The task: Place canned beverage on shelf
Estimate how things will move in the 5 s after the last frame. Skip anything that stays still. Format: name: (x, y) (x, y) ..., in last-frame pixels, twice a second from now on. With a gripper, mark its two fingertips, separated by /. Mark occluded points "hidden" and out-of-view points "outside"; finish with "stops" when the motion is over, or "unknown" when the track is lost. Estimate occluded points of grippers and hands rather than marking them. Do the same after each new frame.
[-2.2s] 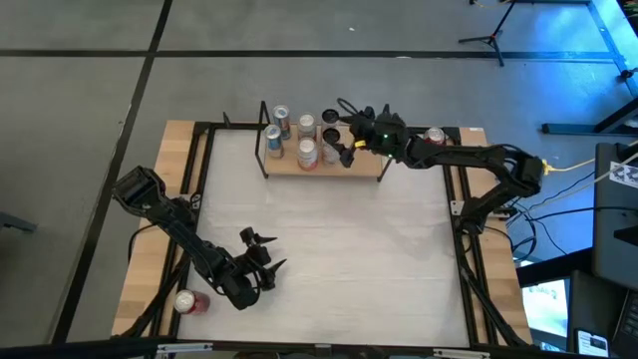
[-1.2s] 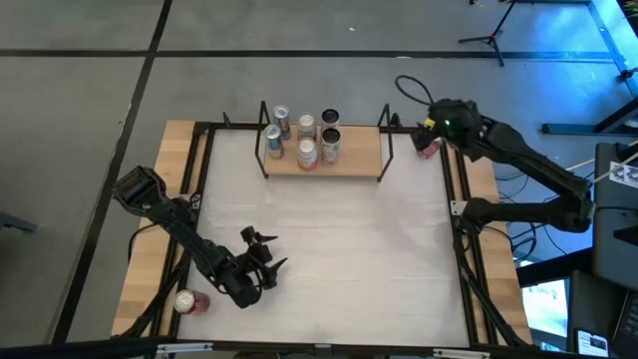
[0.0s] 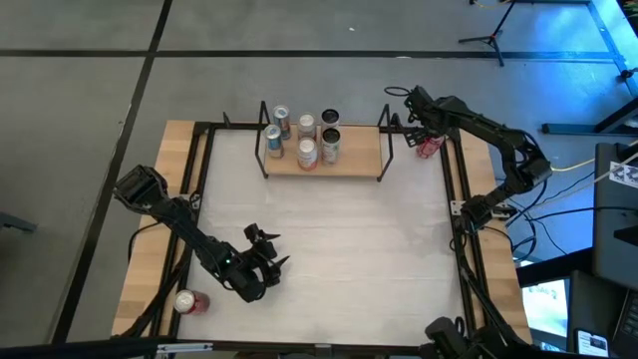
red soda can: (430, 144) (430, 147) (425, 153) (425, 155) (426, 155) (424, 158) (423, 163) (423, 164) (423, 165) stops
robot's right gripper: (423, 137)/(441, 130) (423, 141)/(441, 132) (418, 147)/(434, 137) (421, 144)/(439, 134) (420, 148)/(438, 140) (415, 153)/(432, 145) (416, 159)/(433, 151) (415, 163)/(432, 156) (416, 163)/(433, 156) (417, 162)/(436, 154) (419, 174)/(438, 165)

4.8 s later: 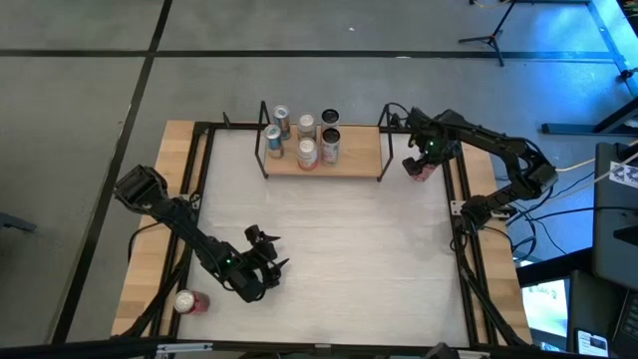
red soda can: (426, 168) (423, 172) (420, 176) (418, 179) (392, 212) (366, 245) stops
robot's left gripper: (281, 239)/(289, 258) (282, 239)/(289, 258) (282, 239)/(289, 258) (282, 240)/(289, 260) (288, 249)/(293, 270) (292, 246)/(296, 267) stops
robot's right gripper: (417, 173)/(438, 163) (421, 172)/(436, 164) (426, 160)/(442, 152) (423, 186)/(434, 174) (388, 220)/(393, 203) (376, 250)/(375, 232) (371, 254)/(369, 235) (368, 257)/(365, 233) (370, 247)/(370, 221) (363, 260)/(366, 233) (361, 262)/(365, 236)

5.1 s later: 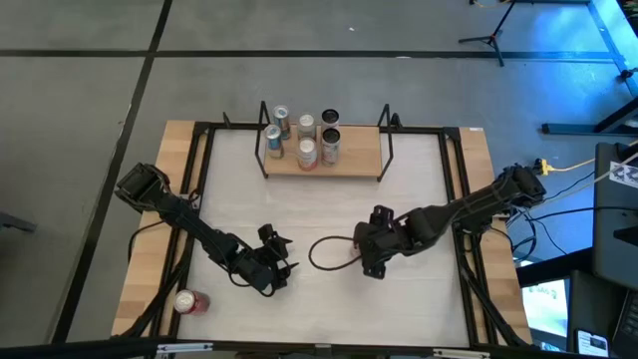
red soda can: (362, 245) hidden hidden hidden hidden (361, 141) (361, 138) (361, 135) stops
robot's left gripper: (293, 242)/(299, 263) (293, 243)/(299, 263) (293, 242)/(299, 263) (293, 242)/(299, 263) (293, 242)/(298, 263) (293, 242)/(298, 262) (293, 241)/(298, 262) (293, 242)/(299, 263) (293, 242)/(299, 263) (295, 242)/(300, 263) (283, 248)/(284, 272)
robot's right gripper: (360, 257)/(365, 232) (359, 257)/(364, 232) (360, 257)/(364, 237) (361, 227)/(365, 206) (362, 167)/(367, 148) (360, 137)/(366, 120) (363, 131)/(369, 116) (359, 136)/(364, 120) (359, 135)/(366, 114) (357, 148)/(361, 126) (355, 215)/(351, 188)

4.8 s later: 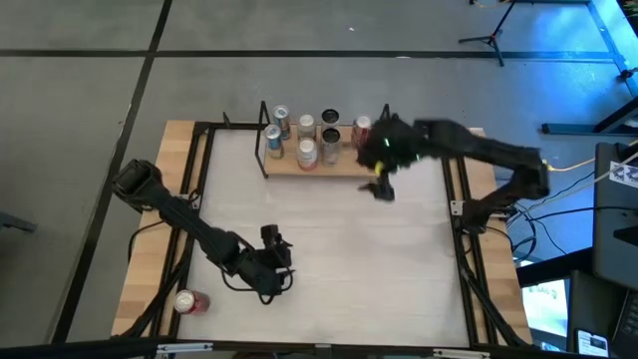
red soda can: (192, 302) (192, 302) (192, 302) (192, 302) (215, 294) (243, 283) (271, 272) (280, 266) (288, 260) stops
robot's left gripper: (294, 247)/(296, 269) (247, 252)/(250, 276) (182, 287)/(191, 310) (180, 291)/(187, 314) (188, 294)/(195, 316) (219, 288)/(222, 308) (261, 261)/(259, 282) (288, 244)/(282, 262) (292, 244)/(283, 265) (280, 244)/(271, 268) (268, 265)/(269, 289)
robot's right gripper: (359, 185)/(358, 159) (345, 259)/(337, 231) (351, 287)/(338, 258) (351, 288)/(339, 259) (351, 288)/(339, 259) (351, 288)/(339, 259) (351, 288)/(340, 259) (353, 287)/(342, 259) (349, 280)/(341, 252) (346, 275)/(340, 247) (332, 273)/(329, 244)

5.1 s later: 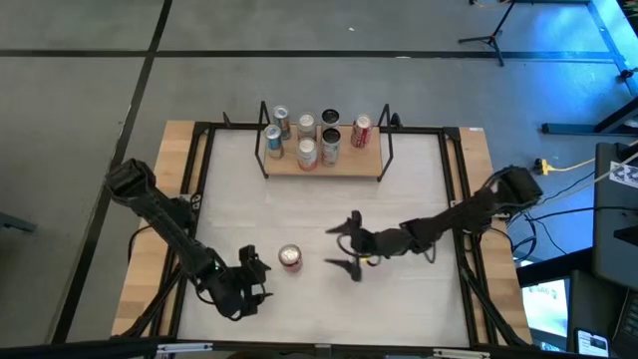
red soda can: (290, 258) (290, 258) (285, 261) (284, 261) (285, 261) (285, 261) (285, 260) (286, 259) (318, 228) (346, 197) (356, 169)
robot's left gripper: (270, 269)/(272, 292) (284, 286)/(282, 309) (286, 278)/(284, 301) (277, 265)/(279, 287) (273, 263)/(275, 285) (274, 254)/(278, 276) stops
robot's right gripper: (326, 263)/(326, 236) (305, 250)/(311, 226) (292, 248)/(300, 224) (295, 265)/(300, 240) (294, 272)/(298, 245) (278, 269)/(283, 243) (279, 271)/(284, 246) (280, 265)/(284, 245) (298, 240)/(304, 219) (337, 203)/(348, 185) (348, 168)/(362, 157)

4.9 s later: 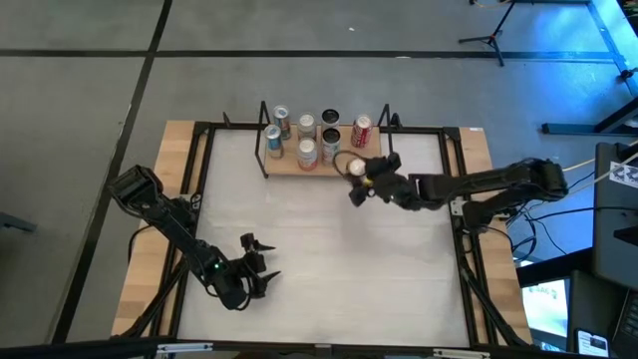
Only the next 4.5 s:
red soda can: (356, 172) (358, 158) (358, 157) (353, 167) (342, 206) (329, 225) (328, 227) stops
robot's right gripper: (348, 173)/(362, 161) (350, 156)/(365, 147) (350, 154)/(365, 145) (345, 158)/(360, 148) (334, 207)/(347, 194) (320, 227)/(332, 213) (320, 234)/(330, 214) (327, 230)/(334, 207) (325, 230)/(331, 205) (318, 223)/(324, 200)

